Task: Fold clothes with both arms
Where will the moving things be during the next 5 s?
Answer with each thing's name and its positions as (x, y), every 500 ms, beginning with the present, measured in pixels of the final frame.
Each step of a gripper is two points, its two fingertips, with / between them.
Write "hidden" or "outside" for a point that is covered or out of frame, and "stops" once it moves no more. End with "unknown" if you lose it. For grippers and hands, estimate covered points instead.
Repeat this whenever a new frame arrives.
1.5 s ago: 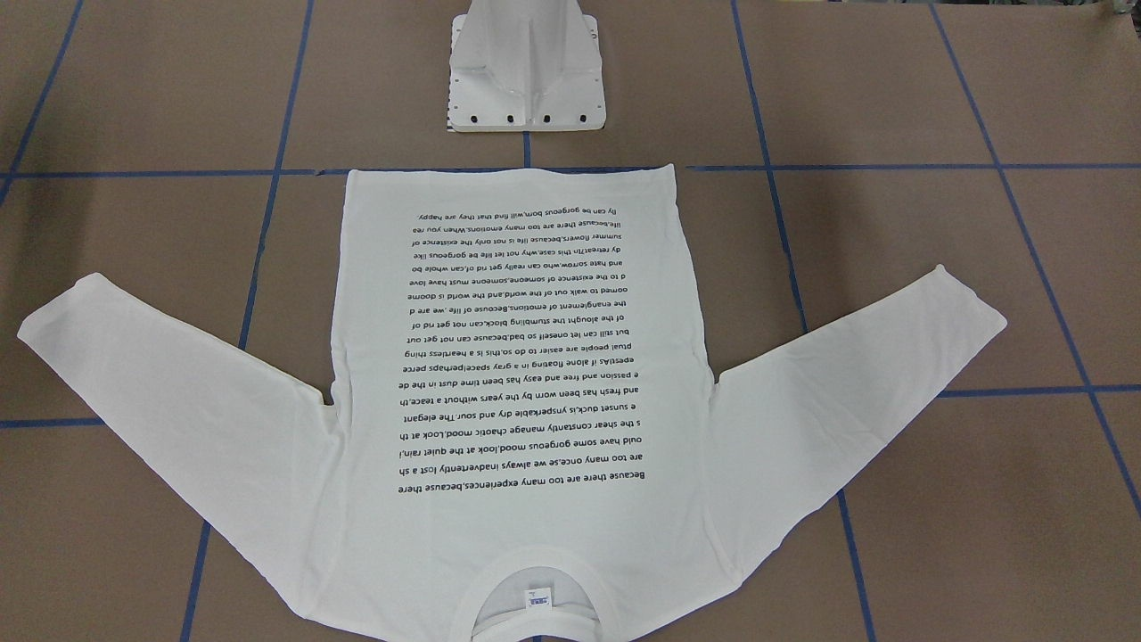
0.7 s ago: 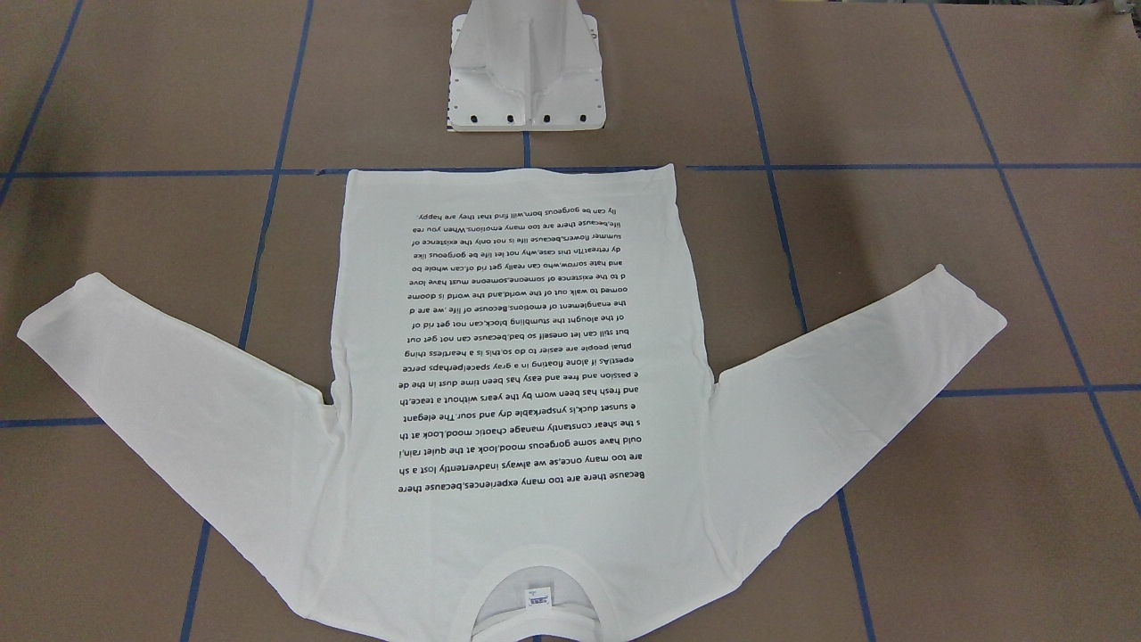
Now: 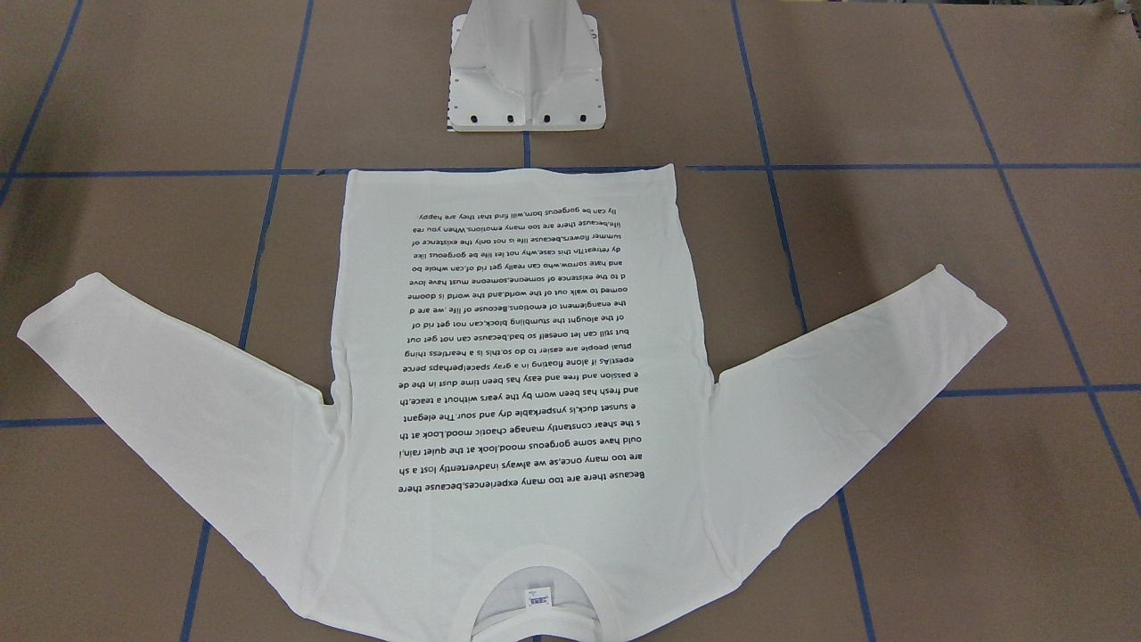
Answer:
white long-sleeved printed shirt: (521, 421) (521, 421) (521, 421) (521, 421) (521, 421) (521, 421) (522, 421) (532, 423) (551, 426) (560, 425) (569, 424)
robot's left gripper: outside outside/(1137, 268) outside/(1128, 264) outside/(1121, 263) outside/(1121, 264) outside/(1121, 264) outside/(1121, 263) outside/(1113, 254) outside/(1109, 248) stops
robot's right gripper: outside outside (42, 366)/outside (38, 354)/outside (45, 345)/outside (41, 335)/(12, 329) (46, 320)/(45, 319) (141, 349)/(140, 348) (392, 415)/(391, 414) (649, 387)/(647, 387) (697, 371)/(696, 370)

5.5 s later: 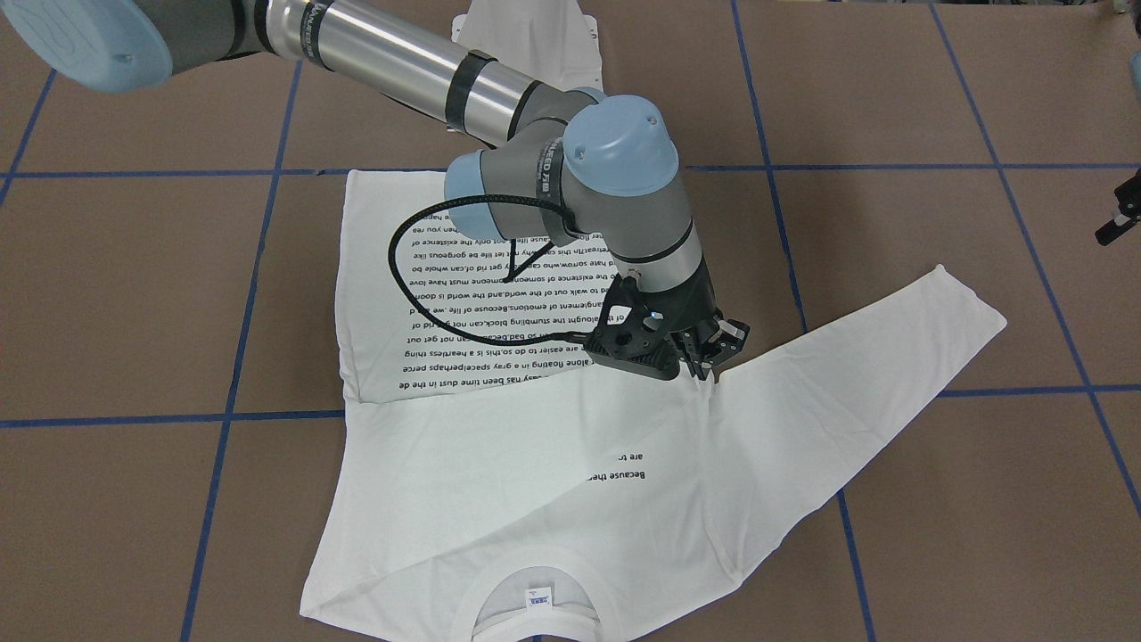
white long-sleeved printed shirt: (569, 424) (569, 424) (569, 424) (569, 424) (569, 424) (568, 424) (566, 424) (565, 424) (558, 423) (536, 420) (524, 416)
robot's left gripper: outside/(1100, 243) (1101, 282)/(1044, 259) (1050, 301)/(1002, 287) (1031, 311)/(986, 302) (1026, 318)/(983, 310) (1007, 317)/(969, 309) (987, 316)/(978, 314) (963, 314)/(962, 314) (890, 304)/(889, 304) (643, 274)/(642, 273) (425, 275)/(423, 275)
robot's right gripper: (705, 376)/(703, 376) (757, 382)/(709, 368) (746, 392)/(671, 369) (704, 389)/(632, 367) (700, 388)/(629, 366) (691, 388)/(620, 366) (595, 387)/(529, 365) (365, 392)/(301, 376) (145, 379)/(77, 374) (47, 377)/outside (24, 363)/outside

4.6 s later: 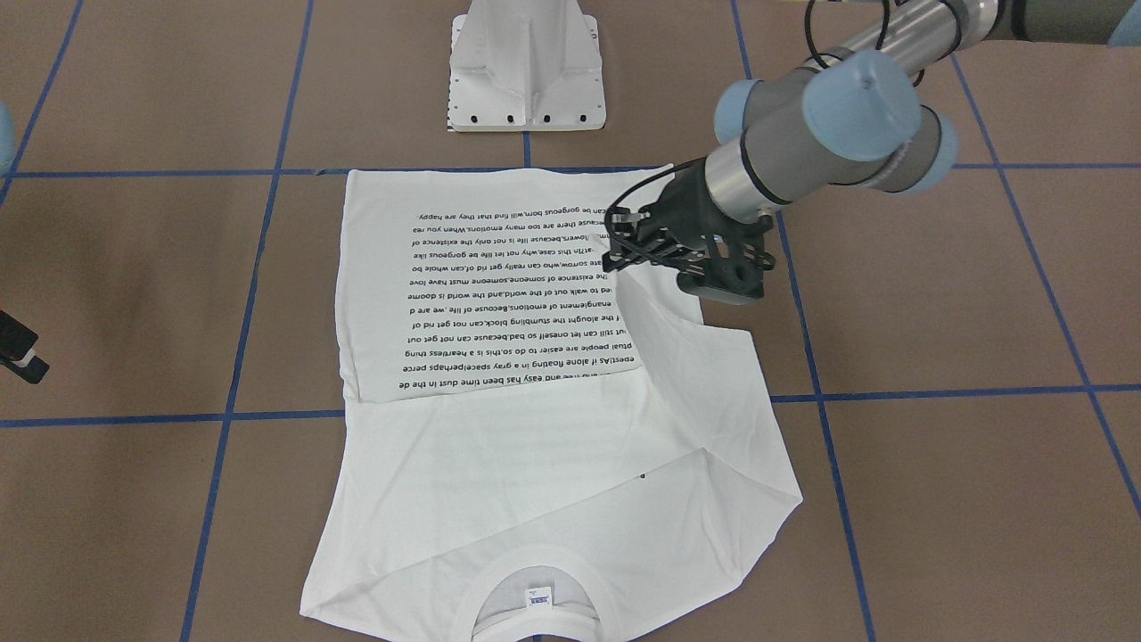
robot's left gripper: (613, 268)/(611, 268) (399, 281)/(397, 281) (351, 301)/(348, 300) (359, 305)/(321, 296) (447, 279)/(390, 265) (580, 269)/(530, 251) (609, 243)/(559, 221) stops
robot's right gripper: (40, 376)/outside (23, 361)/outside (26, 347)/outside (57, 337)/outside (263, 264)/(210, 251) (362, 211)/(316, 197) (382, 199)/(343, 183) (374, 196)/(341, 180) (372, 188)/(342, 173) (367, 180)/(350, 171) (359, 168)/(358, 168)

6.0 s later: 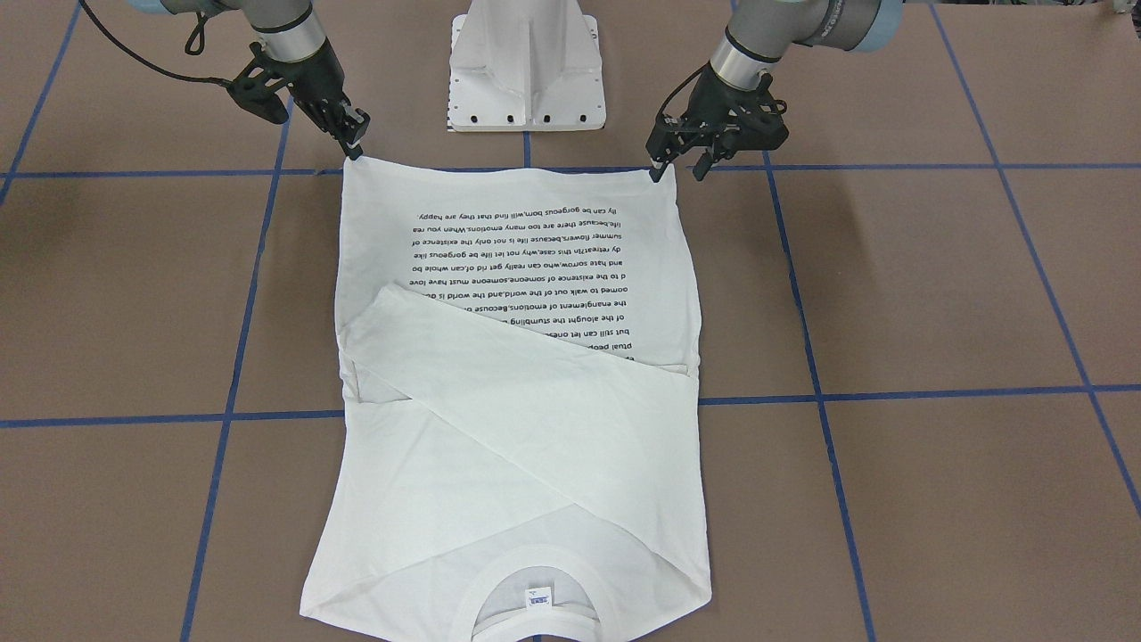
white long-sleeved printed shirt: (515, 412) (515, 412) (515, 412) (515, 412) (515, 412) (514, 392) (512, 356) (510, 321) (511, 355) (512, 383) (513, 396)
robot's left gripper: (687, 164)/(650, 166) (678, 159)/(648, 161) (678, 161)/(651, 164) (679, 165)/(657, 168) (667, 167)/(666, 167) (660, 146)/(659, 146) (641, 79)/(641, 79) (631, 38)/(631, 38) (643, 147)/(643, 147) (678, 307)/(678, 307) (700, 401)/(700, 401)
robot's right gripper: (355, 157)/(355, 157) (354, 158)/(353, 158) (353, 159)/(353, 158) (353, 159)/(352, 158) (352, 159)/(352, 159) (350, 153)/(350, 152) (348, 106)/(348, 106) (332, 85)/(331, 85) (308, 183)/(307, 183) (264, 305)/(263, 305) (288, 390)/(287, 390)

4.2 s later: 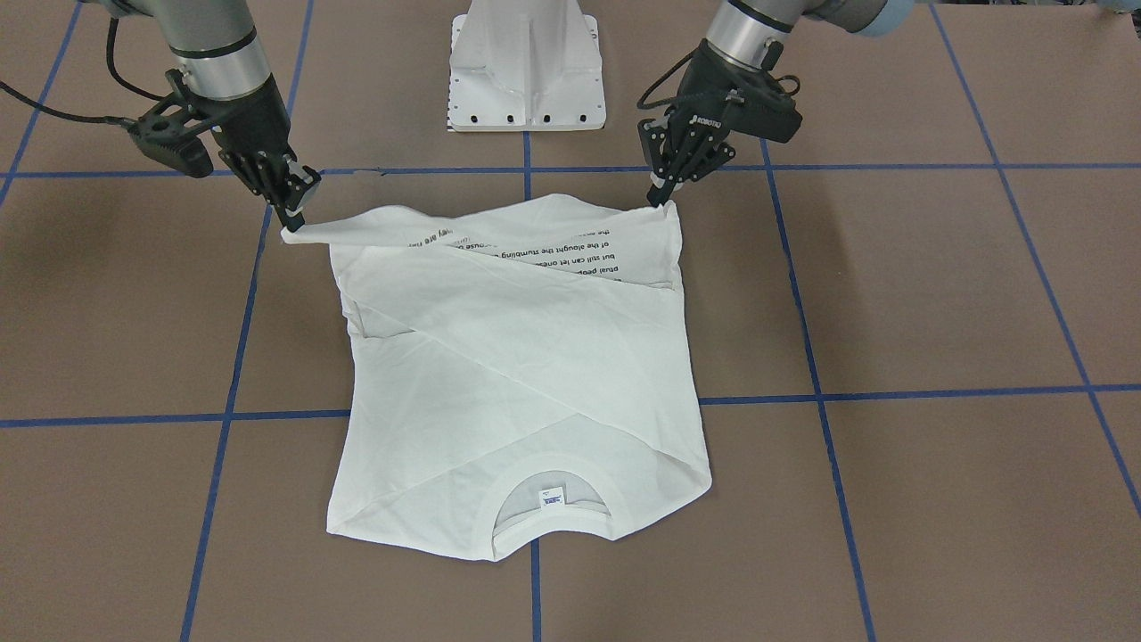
white long-sleeved printed shirt: (512, 374) (512, 387) (513, 400) (515, 412) (518, 413) stops
robot's left gripper: (653, 201)/(652, 201) (689, 344)/(689, 344) (698, 421)/(698, 421) (708, 453)/(708, 453) (721, 462)/(721, 462) (731, 462)/(731, 462) (740, 460)/(738, 460) (758, 457)/(729, 458) stops
robot's right gripper: (298, 223)/(297, 223) (268, 337)/(267, 336) (292, 414)/(291, 414) (300, 469)/(299, 469) (299, 494)/(298, 493) (310, 507)/(308, 507) (326, 515)/(311, 506) (339, 472)/(296, 447) (346, 353)/(313, 326) (359, 333)/(327, 304) (358, 333)/(330, 306)

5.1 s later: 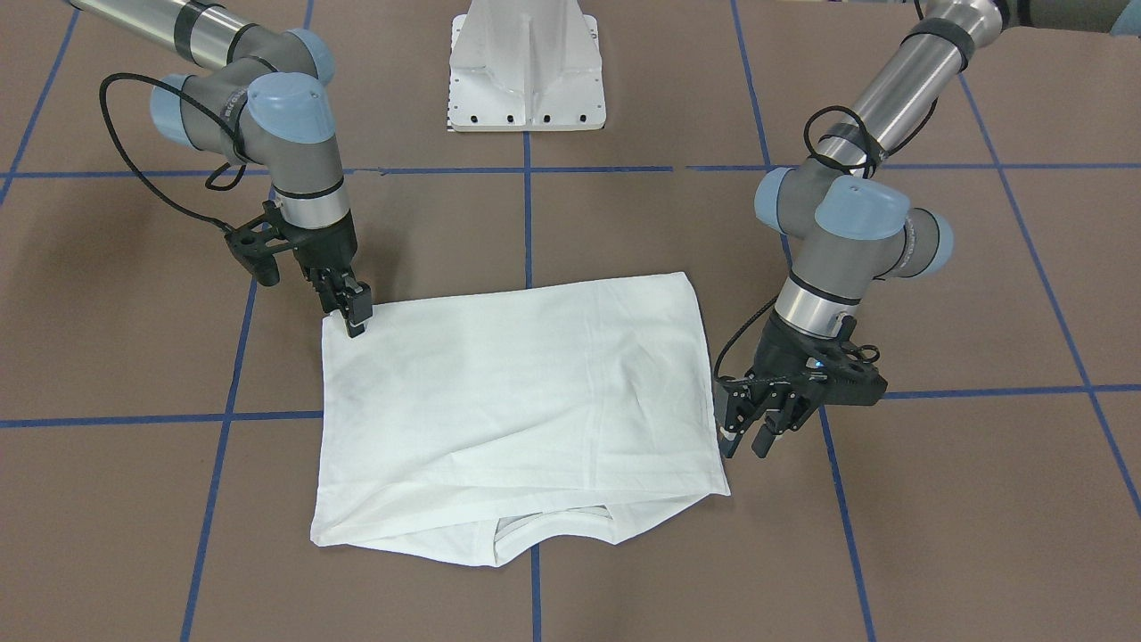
white long-sleeved printed shirt: (522, 417) (507, 401) (486, 369) (451, 306) (417, 243) (412, 234) (412, 234) (412, 234) (437, 273) (468, 323) (490, 357)
robot's left gripper: (756, 455)/(725, 455) (754, 454)/(723, 453) (744, 447)/(713, 445) (699, 374)/(669, 366) (684, 295)/(641, 289) (638, 229)/(601, 238) (608, 201)/(575, 213) (599, 221)/(579, 229) (605, 262)/(604, 262) (630, 375)/(628, 375) (638, 492)/(621, 496)
robot's right gripper: (356, 334)/(332, 311) (346, 321)/(344, 318) (345, 228)/(343, 227) (350, 88)/(348, 87) (362, 70)/(338, 57) (362, 154)/(322, 129) (353, 188)/(309, 169) (348, 194)/(304, 174) (346, 192)/(302, 173) (350, 191)/(306, 172) (363, 196)/(318, 177)

